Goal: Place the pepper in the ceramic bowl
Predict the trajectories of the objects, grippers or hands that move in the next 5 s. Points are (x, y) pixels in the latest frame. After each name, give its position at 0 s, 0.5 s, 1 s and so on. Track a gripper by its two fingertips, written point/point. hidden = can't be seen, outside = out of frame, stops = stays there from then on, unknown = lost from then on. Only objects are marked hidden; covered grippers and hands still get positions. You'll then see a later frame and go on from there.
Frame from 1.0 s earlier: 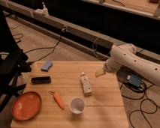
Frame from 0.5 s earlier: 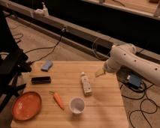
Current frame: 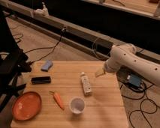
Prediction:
robot's right gripper: (97, 76)/(113, 73) (97, 76)/(113, 73) (97, 76)/(113, 73) (87, 76)/(101, 72) (74, 79)/(87, 73) (71, 81)/(84, 75) (63, 86)/(75, 79) (53, 94)/(65, 84) (51, 96)/(63, 86) (51, 98)/(62, 88) (47, 102)/(59, 92)

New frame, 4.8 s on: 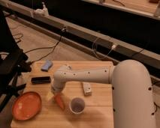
orange pepper: (59, 100) (59, 101) (56, 97) (54, 94) (49, 86) (46, 84) (41, 90) (29, 97) (23, 101) (23, 104) (23, 106)
robot's right gripper: (48, 101)/(60, 90) (48, 102)/(56, 96) (52, 98)/(53, 98) (51, 89)/(52, 88) (47, 74)/(48, 74) (45, 74)/(45, 74) (39, 82)/(40, 81) (26, 87)/(26, 86) (17, 94)/(21, 91) (18, 93)/(21, 92) (16, 99)/(24, 95)

